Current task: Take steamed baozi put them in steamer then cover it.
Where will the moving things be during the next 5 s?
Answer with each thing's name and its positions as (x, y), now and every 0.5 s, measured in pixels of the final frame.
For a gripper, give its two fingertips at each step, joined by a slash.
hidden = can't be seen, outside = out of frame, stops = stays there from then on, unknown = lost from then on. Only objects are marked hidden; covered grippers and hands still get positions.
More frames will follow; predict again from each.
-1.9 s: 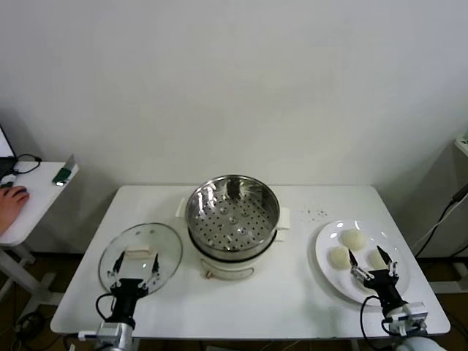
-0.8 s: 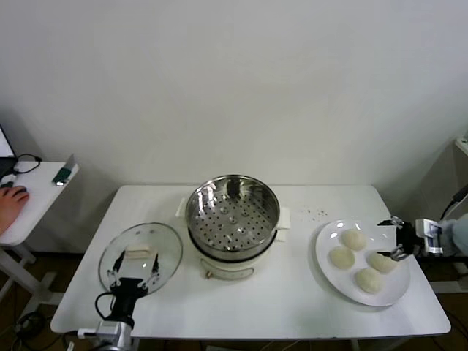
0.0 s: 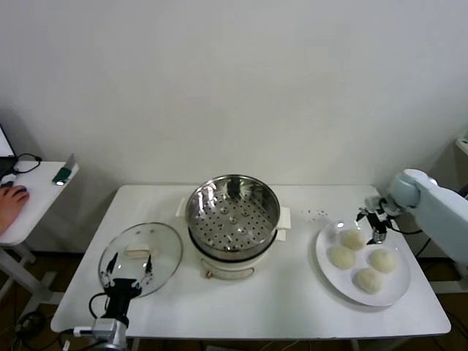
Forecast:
white baozi: (354, 239) (354, 239) (354, 239) (347, 233) (321, 185) (264, 177) (236, 185) (231, 199) stops
robot's left gripper: (116, 254)/(148, 256) (116, 255)/(148, 257) (116, 258)/(147, 260) (114, 261)/(146, 263) (114, 266)/(146, 268) (113, 267)/(145, 269) (111, 268)/(143, 270) (108, 271)/(140, 273) stops
robot's right gripper: (353, 221)/(362, 245) (349, 228)/(360, 251) (348, 229)/(358, 249) (342, 217)/(353, 236) (300, 168)/(317, 184) (235, 166)/(258, 173) (221, 190)/(244, 191) (218, 201)/(243, 200) (219, 191)/(245, 192) (251, 164)/(274, 180) (314, 197)/(324, 222)

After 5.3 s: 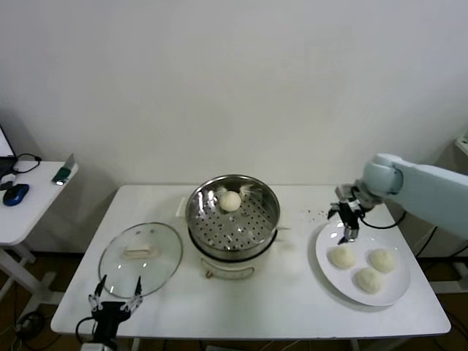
white baozi: (341, 257) (341, 257) (341, 257) (333, 239) (312, 194) (246, 168) (218, 197) (213, 218) (213, 224) stops
robot's left gripper: (105, 276)/(138, 277) (105, 279)/(138, 280) (104, 281)/(137, 281) (106, 280)/(139, 281) (113, 280)/(146, 282) (118, 277)/(150, 280) (119, 276)/(152, 279) (120, 274)/(152, 277) (120, 272)/(152, 275) (121, 270)/(153, 273) (116, 274)/(148, 278)
robot's right gripper: (331, 226)/(340, 251) (338, 243)/(346, 268) (338, 247)/(345, 269) (336, 238)/(341, 258) (302, 178)/(305, 197) (238, 163)/(240, 183) (215, 195)/(217, 215) (212, 212)/(214, 233) (219, 203)/(223, 227) (279, 193)/(286, 219) (339, 235)/(350, 264)

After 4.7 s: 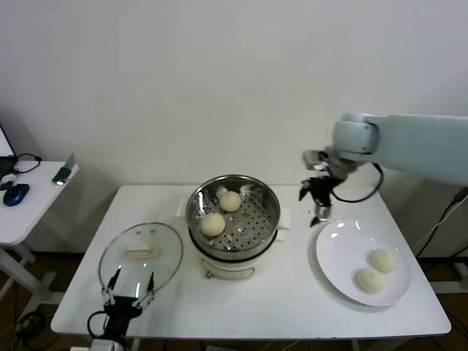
white baozi: (369, 280) (369, 280) (369, 280) (369, 279) (366, 272) (356, 255) (315, 204) (267, 203) (251, 221) (236, 239) (236, 239)
robot's left gripper: (119, 270)/(151, 273) (115, 275)/(148, 278) (116, 278)/(149, 282) (114, 282)/(147, 284) (113, 282)/(146, 285) (113, 283)/(146, 286) (113, 287)/(146, 289) (113, 285)/(146, 288) (110, 289)/(143, 291) stops
robot's right gripper: (308, 207)/(318, 234) (352, 253)/(363, 282) (373, 265)/(383, 294) (367, 266)/(377, 294) (364, 269)/(373, 293) (348, 243)/(361, 264) (299, 193)/(320, 205) (245, 206)/(270, 208) (226, 238)/(250, 236) (220, 242)/(249, 239) (237, 203)/(266, 209)

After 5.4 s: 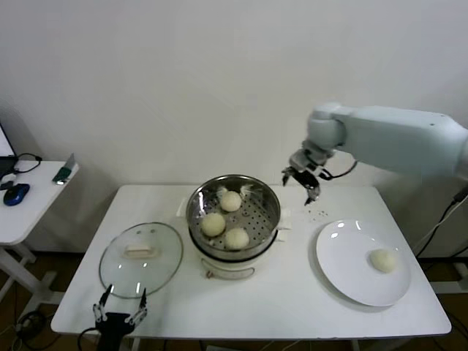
white baozi: (382, 260) (382, 260) (382, 260) (383, 261) (381, 259) (352, 233) (307, 193) (275, 176) (264, 196) (254, 212) (254, 213)
robot's left gripper: (110, 286)/(143, 289) (109, 286)/(142, 289) (111, 288)/(144, 291) (111, 289)/(144, 292) (112, 288)/(145, 291) (115, 290)/(148, 293) (124, 285)/(157, 289) (131, 279)/(163, 283) (129, 278)/(161, 282) stops
robot's right gripper: (288, 187)/(308, 207) (352, 217)/(365, 242) (376, 241)/(387, 267) (379, 249)/(389, 274) (380, 250)/(388, 272) (364, 225)/(368, 245) (315, 167)/(318, 186) (264, 170)/(268, 189) (253, 194)/(257, 214) (255, 204)/(259, 224) (254, 196)/(259, 219)

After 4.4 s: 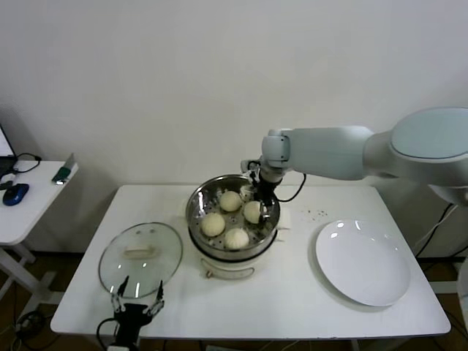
robot's left gripper: (128, 277)/(160, 281) (127, 278)/(159, 282) (121, 275)/(154, 278) (113, 269)/(146, 272) (109, 263)/(143, 268) (99, 249)/(129, 261) (114, 240)/(128, 258) (132, 240)/(139, 258) (136, 235)/(140, 252) (138, 227)/(142, 244) (139, 229)/(141, 238)
robot's right gripper: (255, 204)/(259, 223) (254, 199)/(259, 222) (261, 172)/(265, 196) (276, 156)/(269, 181) (307, 153)/(289, 172) (337, 171)/(313, 182) (364, 202)/(339, 206) (375, 220)/(348, 222) (376, 227)/(349, 229) (376, 231)/(349, 233) (375, 234)/(348, 237)

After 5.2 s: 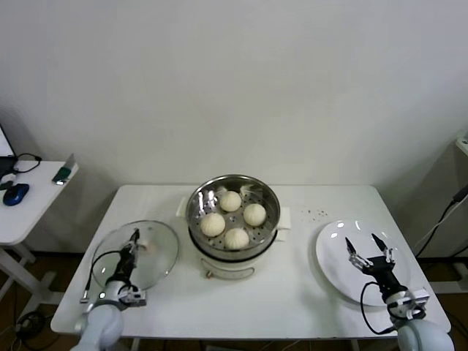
glass lid with white handle: (135, 257) (118, 250) (103, 228) (162, 201) (214, 200) (231, 206) (232, 208) stops
robot's left gripper: (138, 230)/(139, 235) (122, 224)/(122, 226) (102, 202)/(103, 204) (154, 171)/(155, 173) (211, 172)/(212, 174) (232, 178)/(232, 180) (234, 181)/(234, 183) (235, 183)/(235, 185) (233, 185)/(233, 187) (232, 184)/(232, 190) (225, 179)/(227, 198)
robot's right gripper: (375, 234)/(348, 237) (375, 231)/(349, 235) (372, 225)/(346, 230) (365, 221)/(340, 226) (367, 223)/(341, 228) (367, 226)/(342, 231) (367, 227)/(342, 232) (367, 228)/(341, 233) (366, 229)/(341, 235) (369, 229)/(344, 235) (370, 231)/(345, 237)

